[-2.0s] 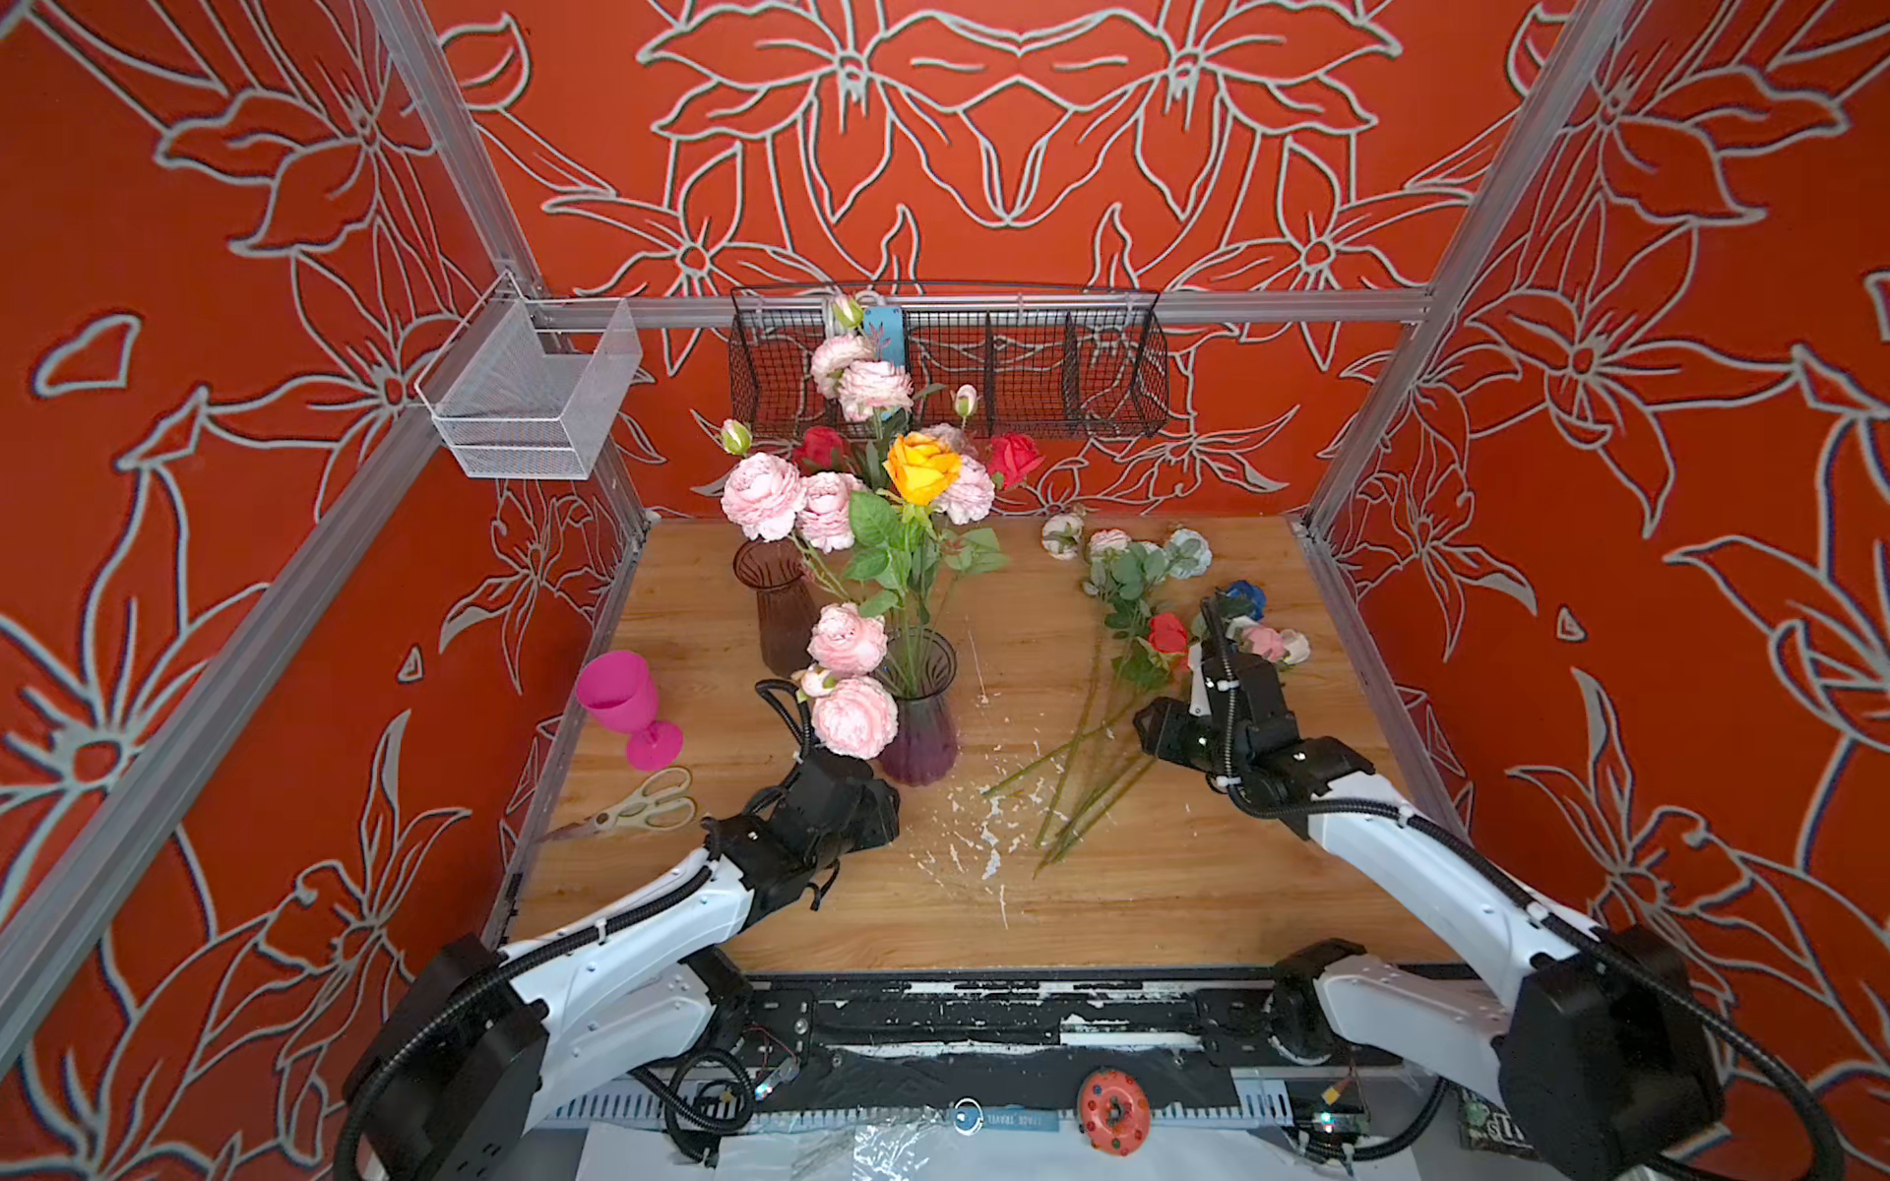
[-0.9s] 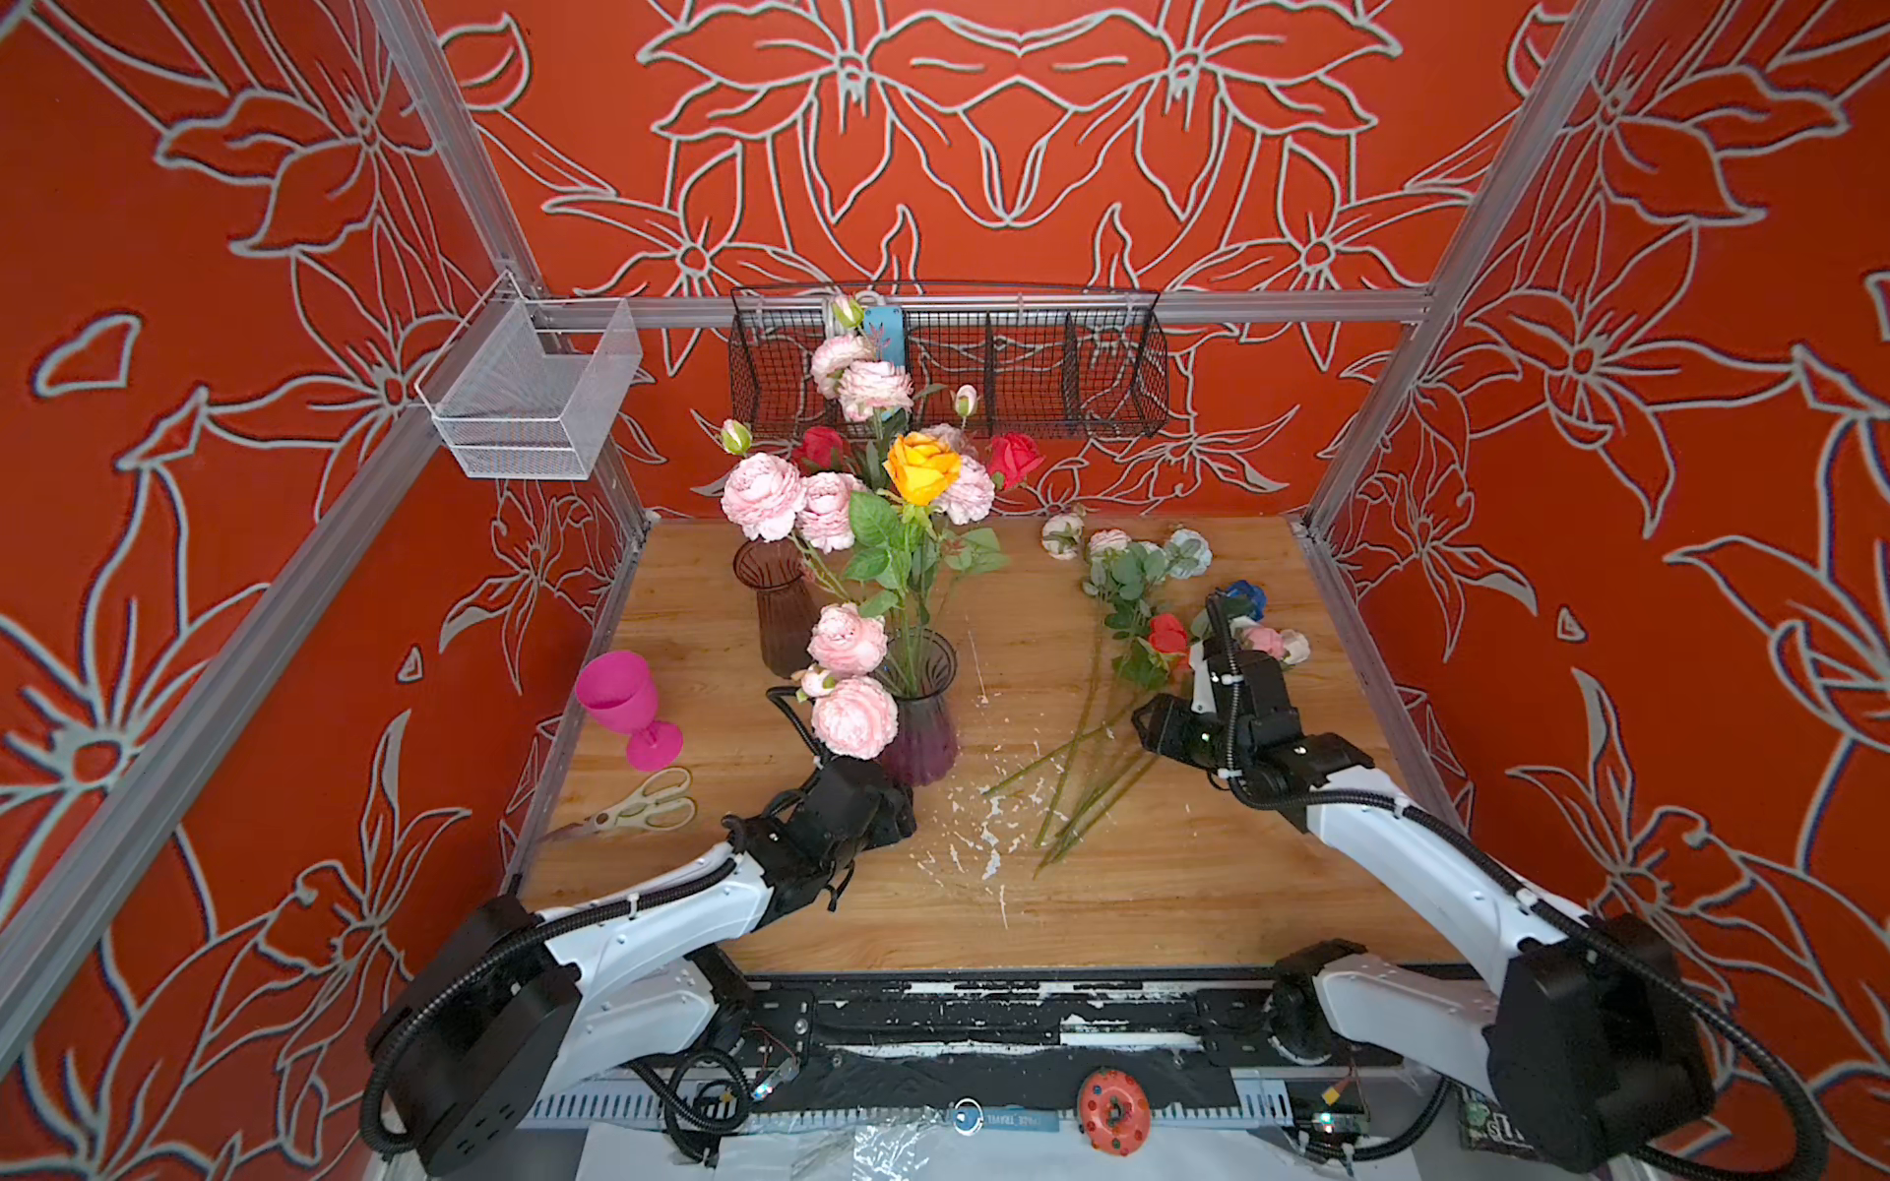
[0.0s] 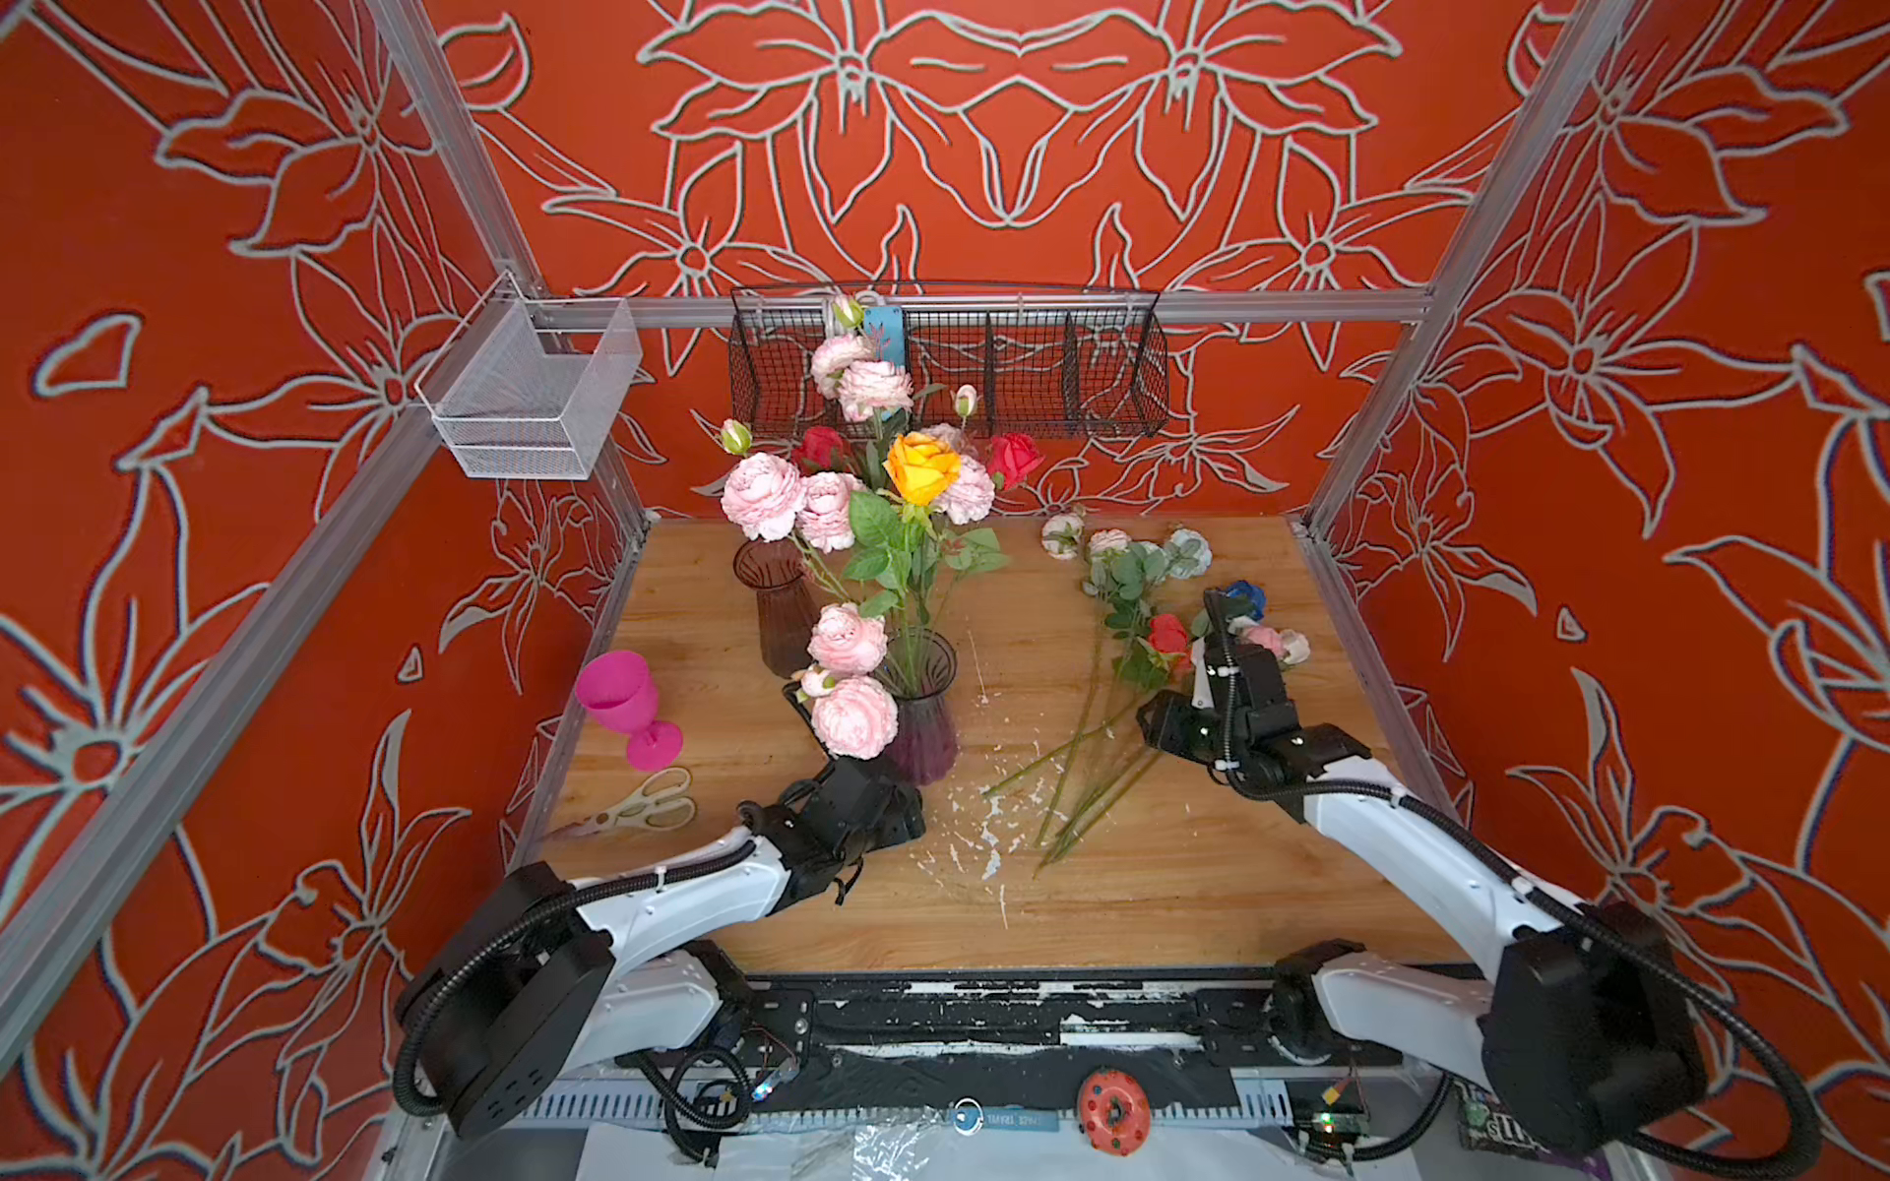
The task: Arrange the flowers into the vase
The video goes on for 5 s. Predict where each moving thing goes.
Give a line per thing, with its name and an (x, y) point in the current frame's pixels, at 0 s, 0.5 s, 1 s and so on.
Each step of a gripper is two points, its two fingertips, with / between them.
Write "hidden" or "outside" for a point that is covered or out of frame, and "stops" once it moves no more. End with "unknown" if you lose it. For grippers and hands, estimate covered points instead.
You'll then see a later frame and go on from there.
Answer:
purple glass vase with bouquet: (916, 709) (916, 709) (928, 696) (947, 673) (949, 646) (942, 625) (940, 610) stops
left gripper: (883, 756)/(927, 788) (886, 756)/(930, 788) (896, 744)/(940, 774) (917, 720)/(959, 747) (924, 689)/(972, 715) (921, 669)/(974, 692) (917, 652)/(968, 671) (913, 639)/(960, 658) (875, 645)/(914, 675) (747, 593)/(774, 629) (732, 555)/(753, 593)

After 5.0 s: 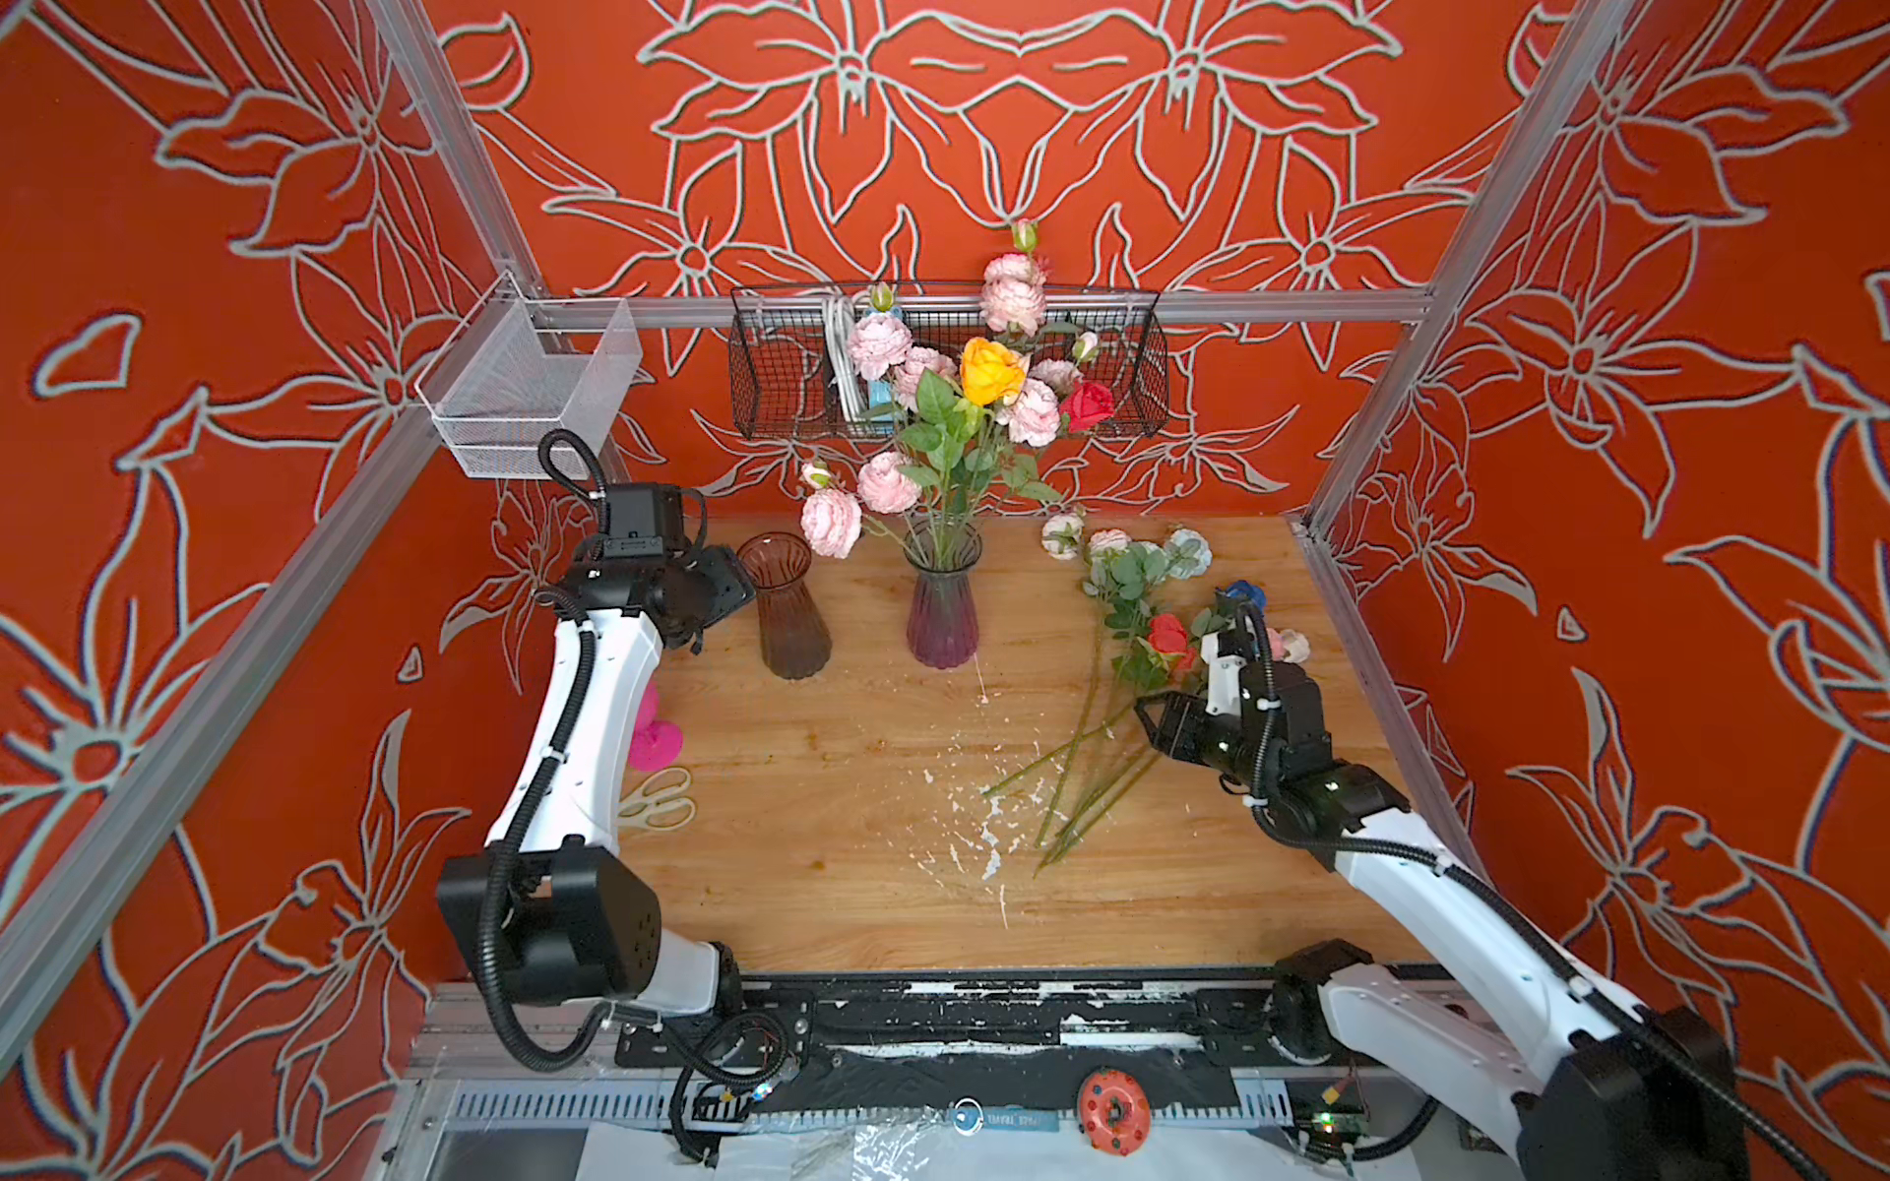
brown ribbed glass vase: (783, 605) (783, 605) (783, 605) (783, 605) (783, 616) (793, 647) (867, 737) (908, 734) (937, 709) (956, 698) (988, 702)
left gripper: (732, 555)/(753, 593) (745, 547)/(761, 579) (752, 541)/(765, 567) (755, 544)/(765, 564) (752, 562)/(761, 582) (750, 605)/(759, 623) (825, 696)/(834, 716) (873, 691)/(881, 710) (908, 664)/(916, 682) (929, 649)/(936, 666) (966, 646)/(972, 663)
right gripper: (1134, 703)/(1155, 744) (1134, 705)/(1155, 746) (1136, 706)/(1155, 747) (1139, 706)/(1156, 747) (1140, 706)/(1158, 747) (1140, 706)/(1158, 747) (1140, 706)/(1158, 747) (1082, 700)/(1094, 734) (1031, 701)/(1036, 728) (1062, 735)/(1065, 764) (1098, 739)/(1101, 771)

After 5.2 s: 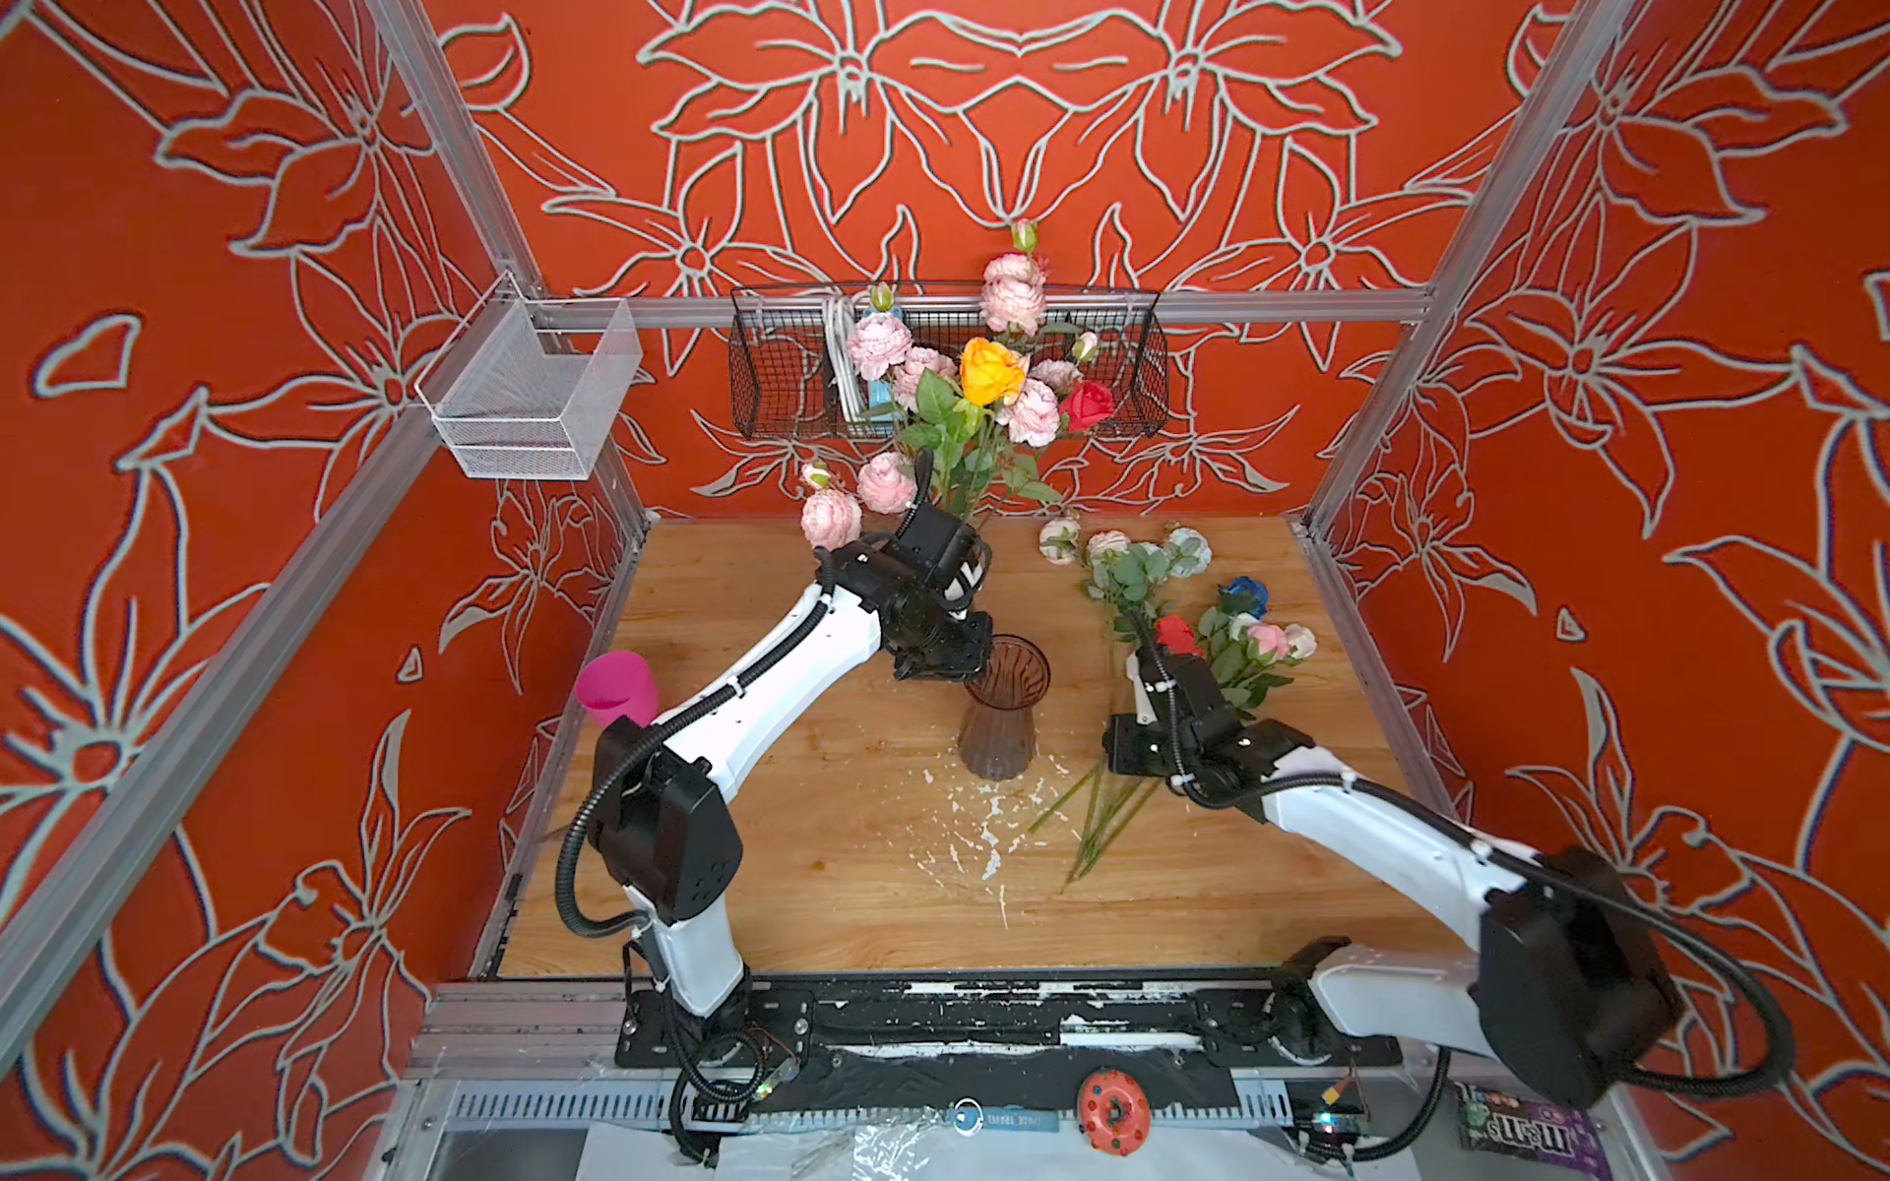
pale pink peony stem: (1105, 632) (1105, 632) (1105, 632) (1105, 632) (1105, 632) (1105, 632) (1106, 626) (1116, 579) (1149, 596) (1240, 372) (1179, 290)
left gripper: (981, 647)/(986, 664) (1001, 634)/(1004, 655) (1002, 624)/(998, 654) (983, 626)/(977, 665) (942, 639)/(936, 687) (865, 626)/(862, 696) (879, 622)/(876, 690) (871, 617)/(871, 682) (887, 618)/(883, 683) (917, 627)/(904, 689) (918, 623)/(903, 689)
right gripper: (1110, 735)/(1113, 768) (1156, 723)/(1159, 759) (1167, 723)/(1170, 759) (1156, 709)/(1160, 743) (1134, 676)/(1140, 708) (1096, 620)/(1105, 648) (1097, 635)/(1108, 652) (1110, 617)/(1116, 629) (1149, 665)/(1156, 675) (1175, 492)/(1185, 492) (1122, 424)/(1135, 418)

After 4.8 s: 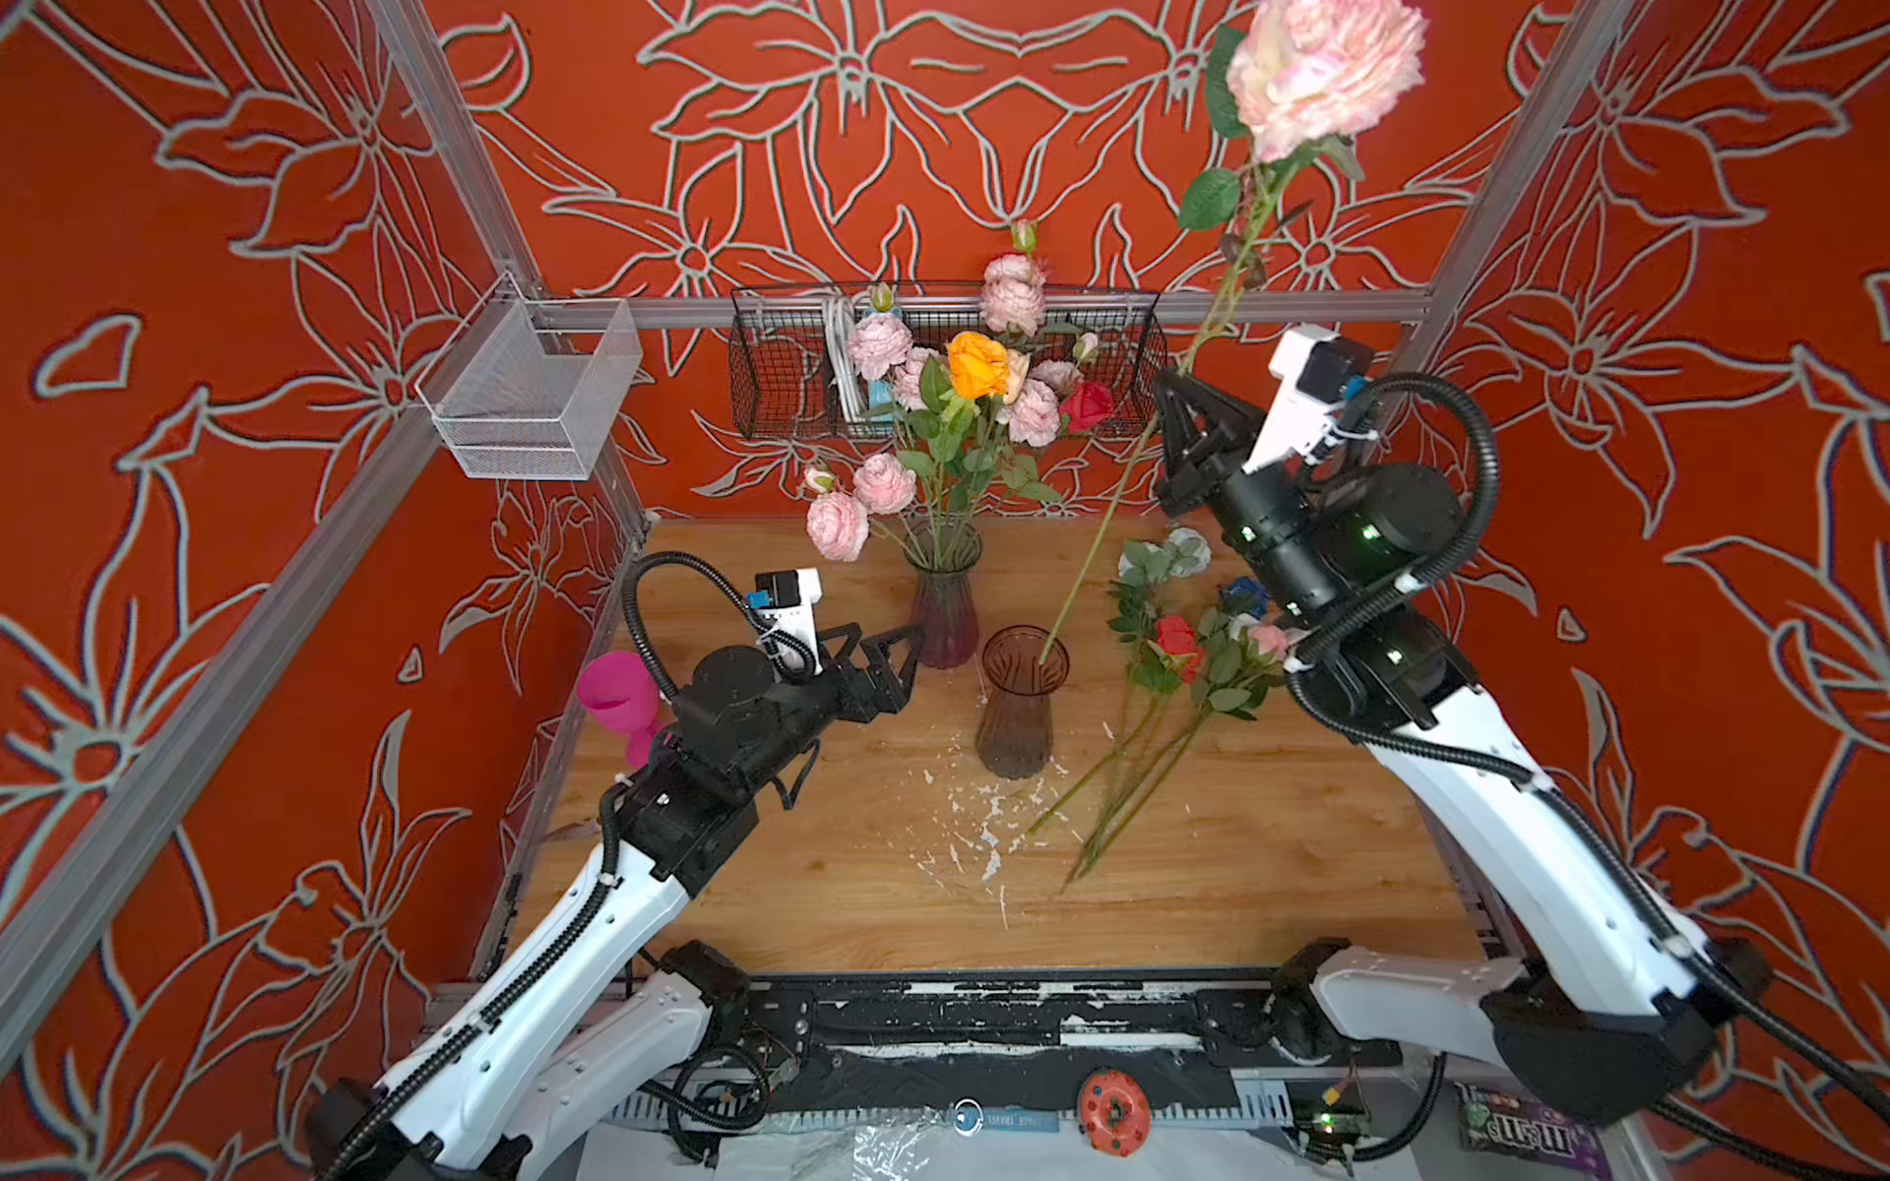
pale pink peony stem: (1240, 230) (1086, 379) (981, 470) (948, 461) stops
pale blue peony stem: (1137, 635) (1137, 635) (1137, 635) (1137, 635) (1137, 635) (1137, 635) (1137, 635) (1137, 635) (1135, 622) (1193, 568) (1263, 461)
left gripper: (921, 626)/(907, 691) (913, 619)/(898, 686) (908, 614)/(893, 682) (910, 614)/(895, 682) (924, 623)/(910, 685) (984, 659)/(960, 715) (988, 661)/(962, 717) (989, 657)/(963, 713) (983, 655)/(956, 712) (968, 651)/(945, 710) (925, 637)/(911, 701)
right gripper: (1158, 381)/(1170, 375) (1069, 489)/(1083, 483) (1019, 559)/(1040, 550) (1045, 561)/(1075, 549) (1119, 573)/(1137, 579) (1153, 642)/(1168, 662) (1129, 662)/(1146, 683) (1118, 674)/(1131, 688) (1112, 659)/(1122, 668) (1151, 632)/(1159, 640) (1182, 585)/(1193, 586)

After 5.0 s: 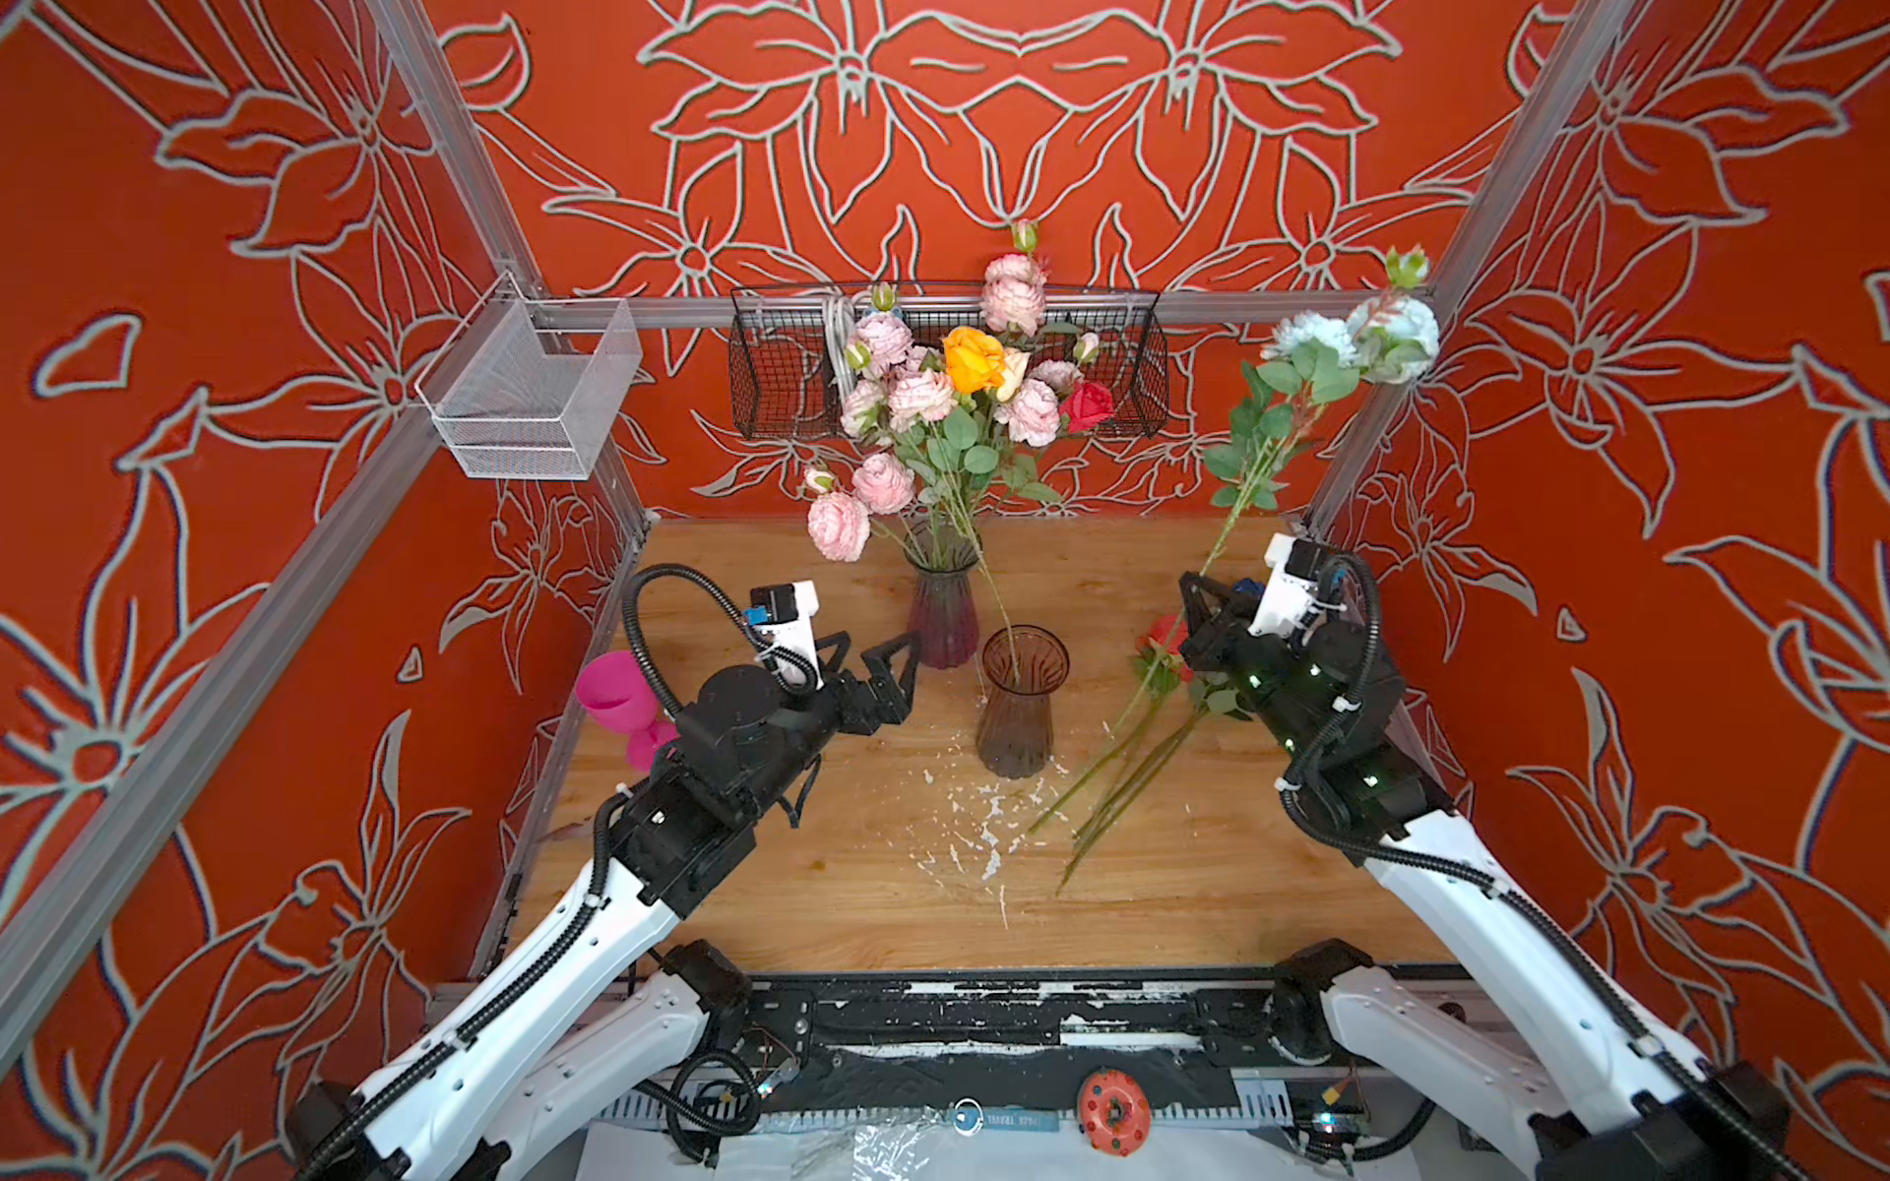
pale blue peony stem: (1267, 449) (1184, 248) (1075, 375) (1045, 440) stops
dark blue rose: (1184, 697) (1184, 697) (1184, 697) (1184, 697) (1184, 697) (1184, 697) (1184, 697) (1184, 697) (1179, 680) (1199, 590) (1208, 458)
left gripper: (918, 635)/(907, 700) (854, 611)/(859, 676) (856, 614)/(862, 676) (862, 614)/(868, 676) (868, 614)/(871, 679) (892, 623)/(889, 688) (921, 635)/(912, 691) (954, 644)/(942, 691) (954, 644)/(942, 691) (951, 641)/(939, 691) (886, 626)/(886, 684)
right gripper: (1181, 579)/(1193, 579) (1107, 449)/(1119, 449) (1048, 534)/(1060, 531) (1028, 573)/(1043, 567) (1066, 596)/(1096, 585) (1137, 655)/(1152, 682) (1172, 688)/(1181, 715) (1155, 703)/(1170, 720) (1150, 688)/(1160, 701) (1167, 626)/(1175, 632) (1159, 565)/(1170, 565)

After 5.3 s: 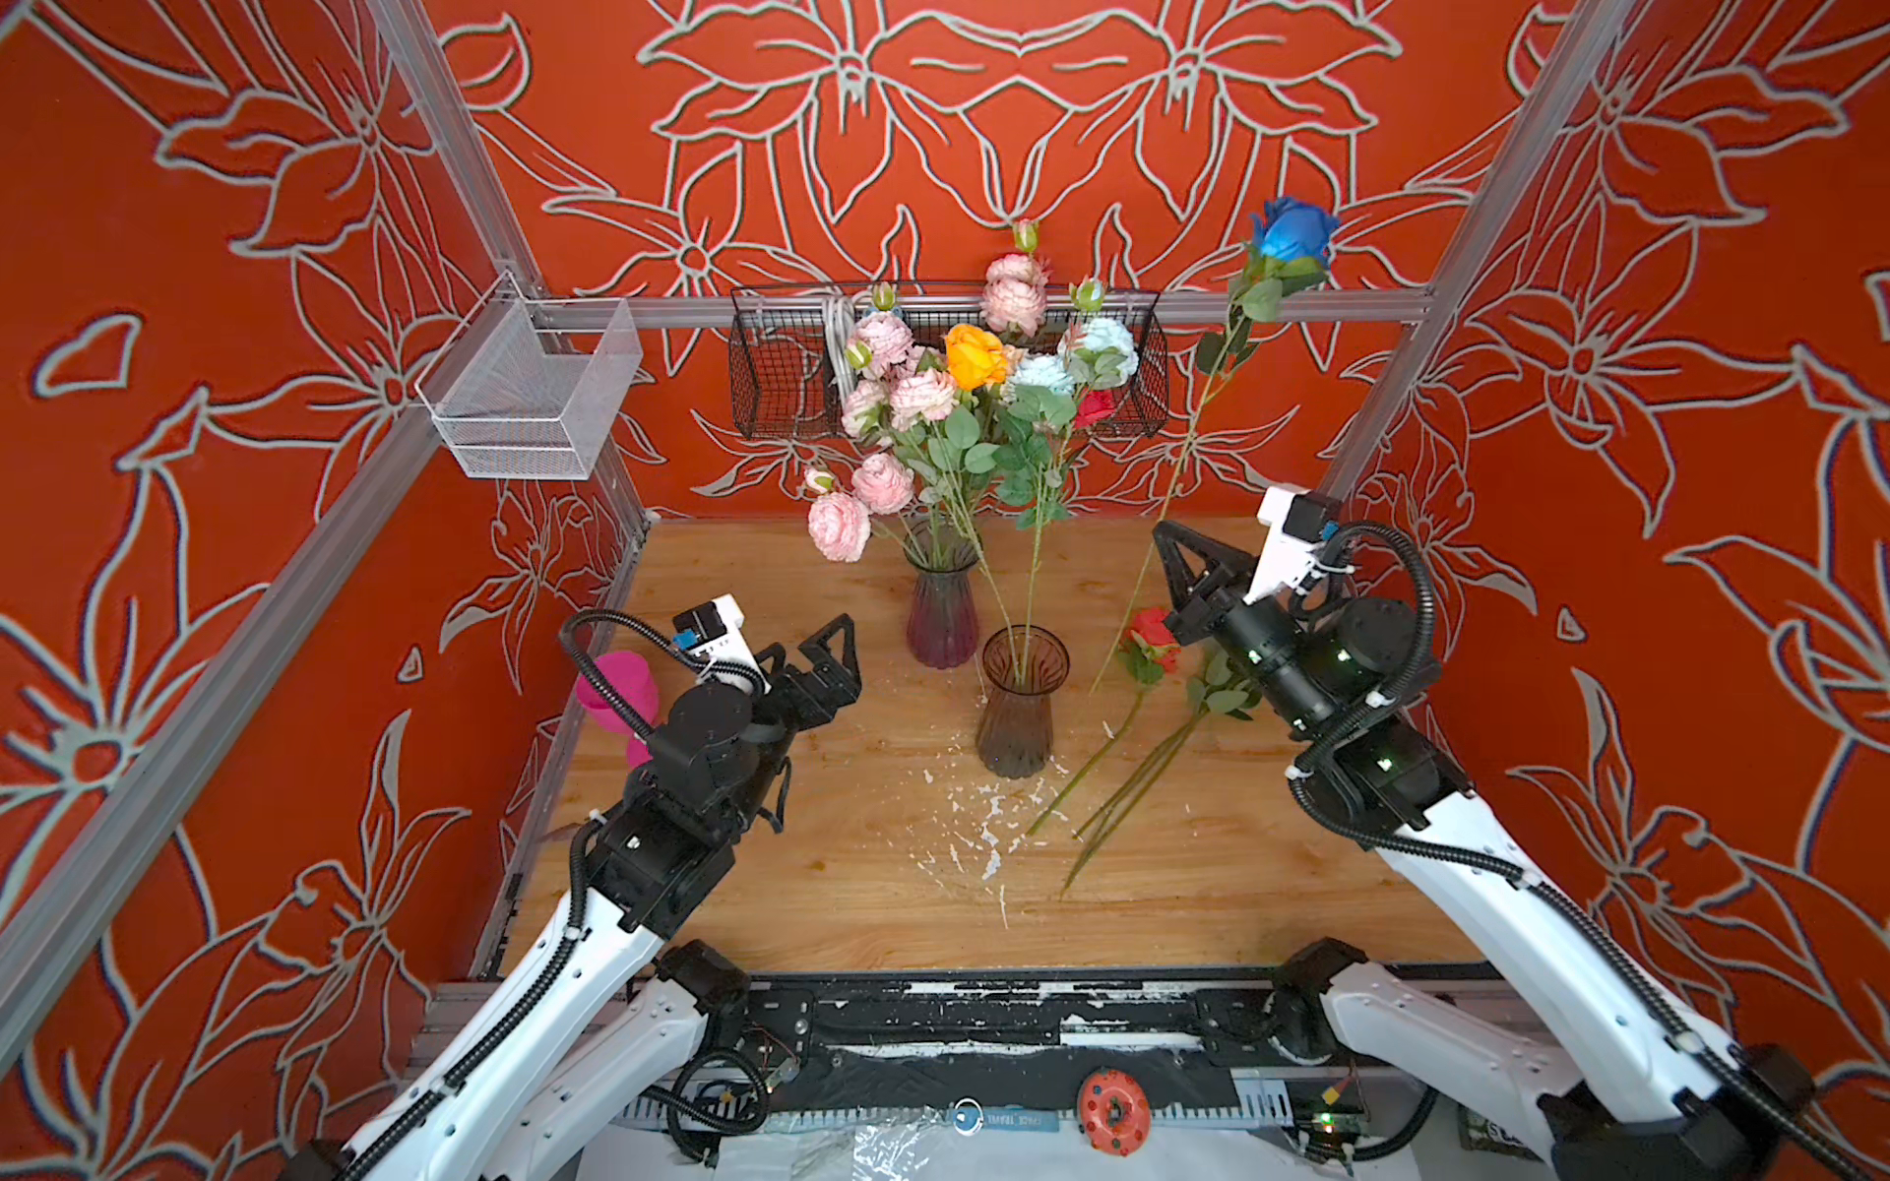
dark blue rose: (1214, 378) (1152, 338) (1006, 497) (973, 527) (972, 513) stops
red rose: (1122, 706) (1122, 706) (1122, 706) (1122, 706) (1122, 706) (1125, 692) (1131, 669) (1147, 625) (1158, 539) (1117, 479) (1045, 481)
left gripper: (847, 617)/(854, 679) (848, 616)/(855, 678) (850, 617)/(859, 679) (885, 626)/(887, 681) (928, 636)/(922, 684) (940, 637)/(931, 683) (932, 630)/(923, 679) (911, 620)/(904, 675) (847, 610)/(852, 671) (790, 607)/(808, 667) (794, 606)/(811, 667)
right gripper: (1155, 528)/(1167, 526) (1100, 498)/(1112, 495) (1037, 569)/(1063, 557) (1063, 626)/(1086, 623) (1112, 675)/(1127, 686) (1131, 687)/(1142, 702) (1131, 675)/(1141, 686) (1146, 637)/(1155, 644) (1160, 559)/(1170, 561) (1122, 508)/(1133, 505) (1061, 500)/(1072, 498)

